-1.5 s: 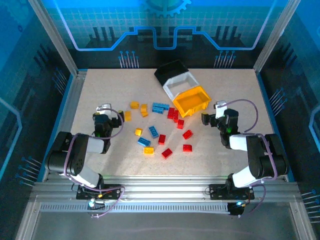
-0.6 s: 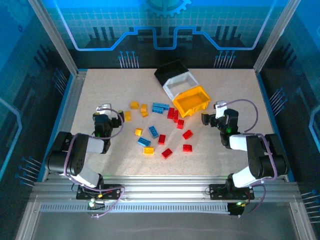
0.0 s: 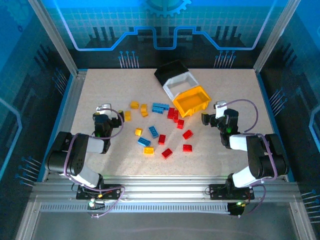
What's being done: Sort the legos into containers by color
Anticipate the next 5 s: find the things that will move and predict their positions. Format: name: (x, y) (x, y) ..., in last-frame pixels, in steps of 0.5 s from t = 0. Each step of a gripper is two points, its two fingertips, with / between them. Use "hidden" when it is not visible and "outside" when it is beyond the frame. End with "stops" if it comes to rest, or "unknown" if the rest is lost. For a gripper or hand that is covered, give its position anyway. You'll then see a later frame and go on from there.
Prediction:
black bin: (171, 73) (171, 73) (171, 73) (171, 73) (171, 73) (153, 89) (150, 92) stops
white bin: (181, 86) (181, 86) (181, 86) (181, 86) (181, 86) (170, 98) stops
red lego brick: (171, 113) (171, 113) (171, 113) (171, 113) (171, 113) (169, 121) (169, 122) (169, 122) (169, 122) (169, 122) hidden
red lego brick: (176, 116) (176, 116) (176, 116) (176, 116) (176, 116) (174, 124) (174, 125) (174, 125) (174, 125) (174, 125) hidden
long blue lego brick: (161, 106) (161, 106) (161, 106) (161, 106) (161, 106) (157, 112) stops
blue lego brick: (158, 110) (158, 110) (158, 110) (158, 110) (158, 110) (154, 116) stops
robot's left gripper: (102, 112)/(118, 111) (95, 105)/(113, 102) (106, 119)/(121, 110) (110, 130)/(123, 120) (108, 137)/(122, 126) (109, 137)/(122, 127) (110, 138)/(125, 129) (112, 135)/(127, 125) (126, 135)/(141, 128) (124, 136)/(139, 130) (120, 138)/(136, 132)
robot's right gripper: (205, 113)/(221, 109) (219, 98)/(235, 102) (204, 104)/(218, 114) (194, 102)/(205, 111) (195, 105)/(201, 110) (199, 108)/(202, 110) (198, 107)/(201, 107) (199, 100)/(209, 102) (186, 131)/(198, 132) (169, 146)/(181, 149) (164, 151)/(176, 155)

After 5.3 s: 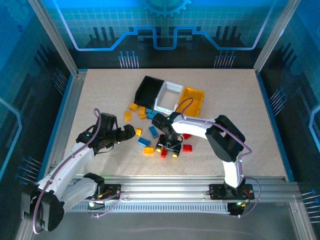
red lego brick: (165, 153) (168, 154) (182, 127) (193, 107) (191, 109) stops
yellow lego brick: (149, 151) (149, 151) (149, 151) (149, 151) (149, 151) (148, 151) (147, 151) (146, 151) (139, 127) (145, 110) (150, 93)
robot's left gripper: (117, 139)/(132, 132) (115, 142)/(130, 134) (119, 141)/(134, 134) (130, 147)/(146, 143) (138, 151)/(153, 150) (143, 151)/(156, 152) (144, 151)/(155, 152) (145, 150)/(153, 151) (143, 126)/(152, 125) (147, 95)/(155, 94) (145, 92)/(154, 90)
robot's right gripper: (162, 151)/(173, 155) (167, 153)/(171, 154) (180, 126)/(184, 127) (189, 105)/(195, 107) (191, 112)/(200, 115) (196, 140)/(206, 143) (195, 142)/(204, 145) (195, 144)/(204, 146) (194, 144)/(203, 147) (194, 145)/(203, 148) (196, 146)/(206, 148)

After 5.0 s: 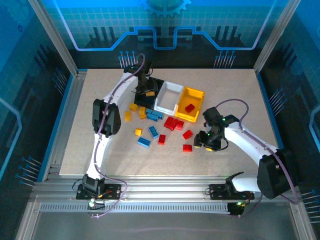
yellow lego brick: (150, 93) (151, 90) (151, 89) stops
yellow lego brick: (127, 116) (127, 116) (127, 116) (127, 116) (126, 117) (127, 114) (141, 96) (148, 94) (151, 97) stops
robot's left gripper: (145, 92)/(154, 90) (141, 98)/(151, 96) (122, 115)/(134, 113) (122, 119)/(132, 117) (123, 118)/(129, 117) (125, 118)/(129, 116) (140, 92)/(144, 89) (146, 90)/(151, 87) (141, 95)/(148, 92) (130, 106)/(139, 105) (128, 107)/(137, 107)
robot's right gripper: (196, 146)/(206, 148) (194, 142)/(204, 145) (189, 143)/(199, 145) (190, 143)/(200, 145) (189, 144)/(199, 146) (185, 142)/(195, 144) (188, 143)/(198, 145) (198, 150)/(207, 153) (196, 145)/(205, 148) stops

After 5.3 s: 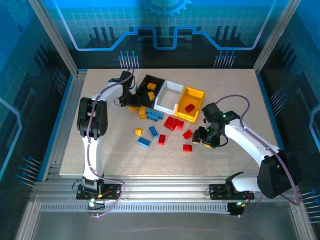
yellow lego brick: (133, 107) (133, 108) (132, 112) (135, 103) (141, 88) (147, 88) (151, 85) (152, 89) (154, 90) stops
robot's left gripper: (129, 106)/(138, 106) (131, 106)/(136, 106) (130, 110)/(135, 110) (130, 110)/(135, 108) (141, 81)/(146, 79) (145, 88)/(150, 86) (148, 83)/(153, 81) (148, 89)/(155, 86) (142, 93)/(152, 89) (133, 114)/(146, 111) (132, 126)/(143, 125)
robot's right gripper: (195, 142)/(205, 145) (196, 142)/(206, 145) (198, 145)/(207, 149) (196, 145)/(205, 148) (194, 135)/(203, 138) (197, 134)/(206, 138) (202, 146)/(211, 150) (203, 145)/(211, 150) (202, 145)/(211, 150) (201, 145)/(210, 150) (197, 145)/(206, 149)

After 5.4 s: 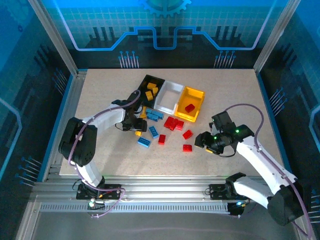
red lego brick: (187, 148) (187, 148) (187, 148) (187, 148) (187, 148) (187, 148) (187, 148) (187, 148) (187, 148) (187, 149) (185, 142)
yellow lego brick: (138, 132) (137, 132) (137, 132) (138, 117) (145, 93) (148, 91) (149, 94) stops
robot's left gripper: (132, 129)/(143, 130) (133, 132)/(142, 134) (134, 132)/(139, 133) (137, 121)/(142, 120) (146, 93)/(150, 91) (149, 90)/(153, 88) (145, 91)/(153, 86) (132, 105)/(144, 100) (127, 112)/(139, 108) (126, 116)/(139, 112) (126, 120)/(139, 115)
robot's right gripper: (196, 144)/(206, 149) (198, 147)/(207, 151) (198, 147)/(207, 151) (198, 147)/(207, 151) (197, 147)/(207, 151) (197, 145)/(207, 148) (195, 147)/(205, 150) (182, 143)/(194, 144) (183, 145)/(194, 146) (183, 146)/(190, 146) (181, 139)/(189, 140)

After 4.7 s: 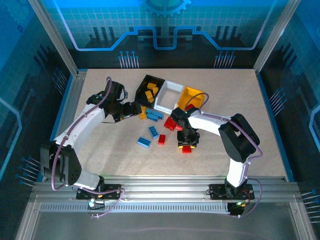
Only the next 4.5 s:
red lego brick: (186, 149) (186, 128) (186, 108) (183, 110) stops
red lego brick: hidden hidden (187, 134) (187, 134) (187, 134) (186, 134) (188, 135) (190, 137) (194, 128) (197, 110)
robot's left gripper: (126, 117)/(139, 112) (127, 126)/(141, 122) (131, 133)/(145, 130) (132, 134)/(146, 131) (133, 133)/(147, 130) (134, 132)/(148, 129) (135, 132)/(149, 129) (135, 132)/(149, 128) stops
robot's right gripper: (183, 146)/(190, 147) (181, 122)/(188, 124) (183, 99)/(192, 102) (183, 116)/(194, 119) (182, 129)/(192, 132) (182, 129)/(191, 132) (185, 135)/(194, 138) (187, 136)/(193, 138) (190, 132)/(195, 134) (195, 105)/(200, 107)

